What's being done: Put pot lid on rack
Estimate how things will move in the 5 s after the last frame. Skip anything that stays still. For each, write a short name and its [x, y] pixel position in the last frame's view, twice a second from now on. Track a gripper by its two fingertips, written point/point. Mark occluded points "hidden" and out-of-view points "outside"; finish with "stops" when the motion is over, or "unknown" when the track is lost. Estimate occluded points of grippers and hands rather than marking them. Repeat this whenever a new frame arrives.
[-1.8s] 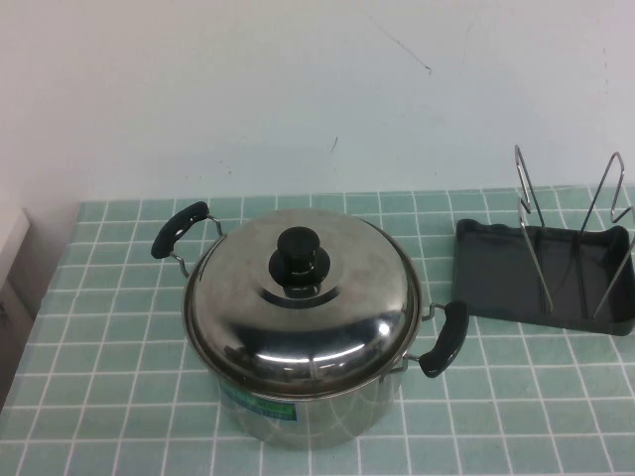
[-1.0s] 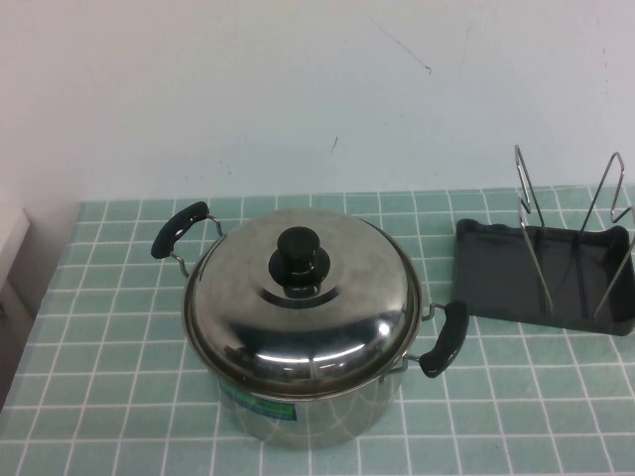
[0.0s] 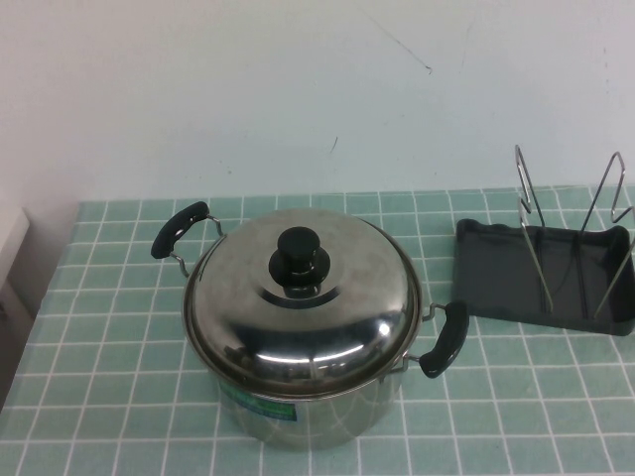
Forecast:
steel pot lid with black knob: [301, 300] [301, 300] [301, 300] [301, 300] [314, 270] [331, 231] [483, 169] [583, 208] [616, 231] [628, 213] [629, 159]
robot's left gripper: outside outside [104, 274]/[104, 274] [268, 222]/[325, 247] [280, 206]/[322, 215] [292, 139]/[322, 145] outside outside outside outside [450, 96]/[454, 98]

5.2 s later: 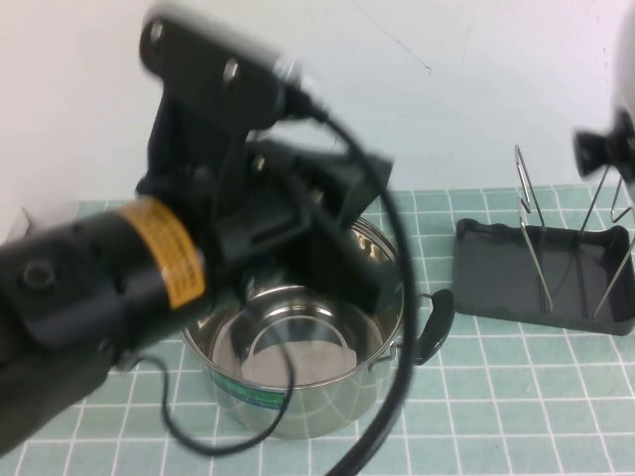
steel pot lid with black knob: [627, 127] [611, 141] [595, 155] [582, 169] [581, 183] [579, 196] [574, 197] [580, 199] stops
robot's left gripper: [391, 180]/[392, 180] [364, 286]/[365, 286] [365, 288]/[365, 288] [380, 300]/[380, 300] [382, 300]/[383, 300] [358, 327]/[359, 327] [339, 347]/[340, 347] [332, 355]/[332, 355] [331, 356]/[331, 356] [315, 371]/[315, 371] [264, 375]/[264, 375]
robot's right gripper: outside [585, 49]/[586, 50] [565, 97]/[566, 98] [566, 107]/[568, 108] [558, 99]/[581, 121] [559, 95]/[594, 116] [549, 100]/[591, 112] [544, 138]/[591, 134] [544, 167]/[592, 157] [555, 165]/[605, 153] outside

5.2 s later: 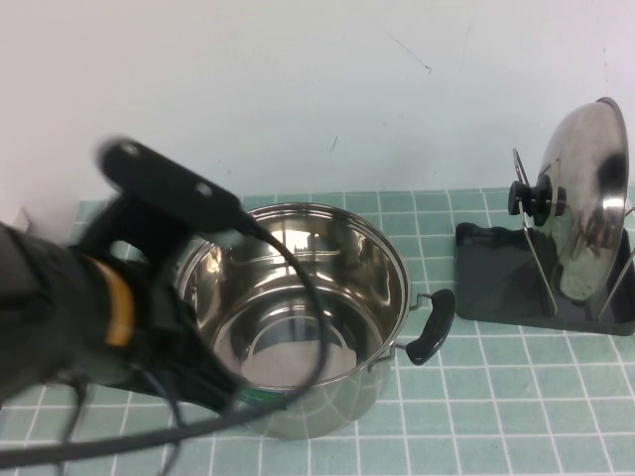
robot's left gripper: [187, 340]/[187, 340] [13, 319]/[13, 319] outside [17, 420]/[17, 421] outside outside outside stops

